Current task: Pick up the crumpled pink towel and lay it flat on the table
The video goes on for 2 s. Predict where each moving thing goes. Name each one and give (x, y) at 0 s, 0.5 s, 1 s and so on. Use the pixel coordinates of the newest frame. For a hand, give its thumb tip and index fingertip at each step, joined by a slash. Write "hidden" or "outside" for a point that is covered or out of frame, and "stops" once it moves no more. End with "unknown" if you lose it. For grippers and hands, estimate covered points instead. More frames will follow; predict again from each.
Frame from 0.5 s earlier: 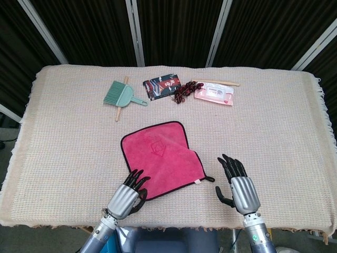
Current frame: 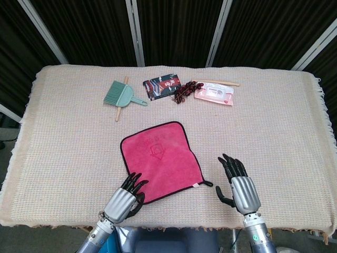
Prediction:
left robot hand: (140, 193)/(148, 181) (137, 197)/(146, 184) (133, 213)/(143, 184) (110, 206)/(119, 174) (61, 185)/(60, 149)
right robot hand: (217, 186)/(218, 157) (217, 186)/(218, 157) (217, 186)/(218, 157) (223, 185)/(223, 157) (239, 185)/(240, 155)

